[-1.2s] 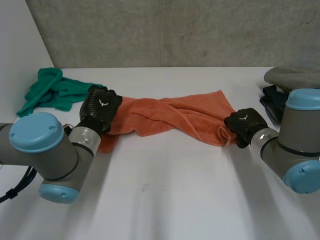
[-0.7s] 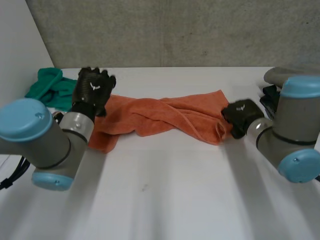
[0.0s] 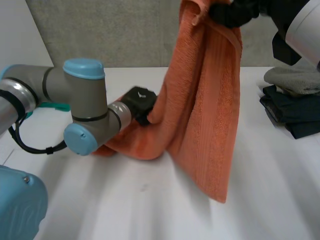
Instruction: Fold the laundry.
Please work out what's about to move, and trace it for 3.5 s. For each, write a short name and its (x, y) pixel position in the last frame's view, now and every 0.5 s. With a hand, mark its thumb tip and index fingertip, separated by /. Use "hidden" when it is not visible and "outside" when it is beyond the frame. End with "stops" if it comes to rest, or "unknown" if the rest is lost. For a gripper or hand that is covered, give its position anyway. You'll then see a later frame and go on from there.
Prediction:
orange towel: (185, 110) (166, 121) (150, 130) (150, 132) (160, 134) (160, 121) (167, 33) (165, 97)
left robot hand: (149, 122)/(156, 112) (133, 130)/(139, 120) (108, 141)/(115, 126) (61, 154)/(74, 122) (51, 131)/(56, 124) (38, 117)/(46, 107) outside (82, 101)/(87, 93)
right robot hand: (220, 21)/(210, 11) (222, 84)/(214, 73) (225, 135)/(219, 124) (237, 134)/(230, 122) (268, 119)/(260, 106) (293, 121)/(282, 110) outside (246, 106)/(241, 94)

